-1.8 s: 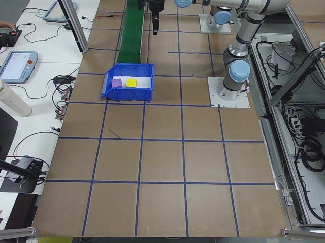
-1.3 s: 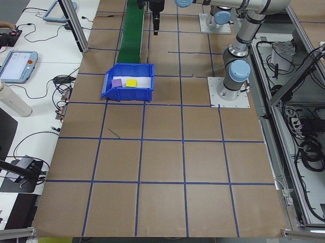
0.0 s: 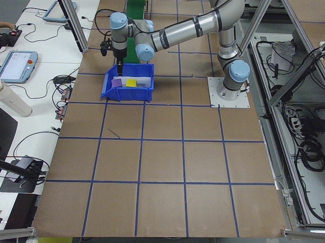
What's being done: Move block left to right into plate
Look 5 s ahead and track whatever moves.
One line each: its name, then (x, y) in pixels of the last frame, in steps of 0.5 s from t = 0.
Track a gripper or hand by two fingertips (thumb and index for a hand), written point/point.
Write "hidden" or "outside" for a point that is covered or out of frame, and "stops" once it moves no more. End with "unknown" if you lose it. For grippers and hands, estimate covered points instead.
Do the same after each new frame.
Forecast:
purple block: (117, 84) (117, 84) (116, 83) (115, 82) (114, 82) (118, 74) (123, 64) (128, 54) (129, 48) hidden hidden
left gripper: (120, 76)/(120, 71) (116, 84)/(117, 79) (115, 85)/(115, 80) (113, 84)/(114, 80) (112, 84)/(113, 80) (115, 76)/(116, 71) (120, 65)/(121, 61) (125, 54)/(125, 50) (126, 45)/(126, 41) (126, 55)/(126, 51) (127, 76)/(126, 72)
human hand: (12, 28)/(16, 28) (2, 20)/(4, 17) (1, 19)/(3, 16) (1, 19)/(3, 16) (1, 19)/(3, 16) (1, 19)/(3, 16) (1, 19)/(3, 16) (1, 19)/(3, 16) (8, 24)/(11, 23) (12, 27)/(16, 27) (12, 27)/(16, 27)

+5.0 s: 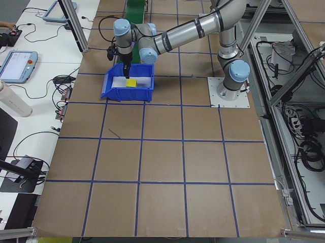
yellow block: (132, 84) (132, 84) (132, 84) (129, 80) (125, 74) (123, 65) (128, 44) (128, 46) stops
left gripper: (127, 78)/(126, 74) (126, 82)/(126, 78) (126, 86)/(126, 81) (124, 84)/(124, 79) (122, 79)/(122, 75) (122, 70)/(121, 66) (126, 49)/(125, 45) (127, 51)/(126, 47) (127, 53)/(126, 49) (128, 50)/(128, 46) (132, 38)/(132, 34)
right gripper: outside outside (132, 10)/(132, 7) (132, 12)/(132, 9) (132, 15)/(132, 12) (132, 18)/(132, 15) (132, 23)/(132, 20) outside outside outside outside

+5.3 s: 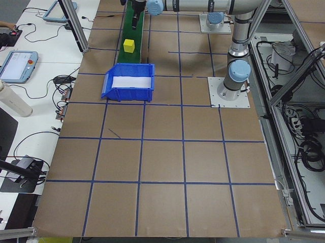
yellow block: (129, 46) (129, 43) (129, 40) (130, 37) (130, 34) (131, 32) (131, 29) (131, 27) (132, 24) (132, 22) (132, 19)
left gripper: (134, 29)/(134, 26) (142, 29)/(142, 25) (149, 28)/(149, 24) (153, 28)/(153, 24) (155, 30)/(154, 26) stops
right gripper: outside outside outside outside outside outside outside outside (137, 8)/(137, 5) (134, 12)/(134, 8) (131, 15)/(131, 12)

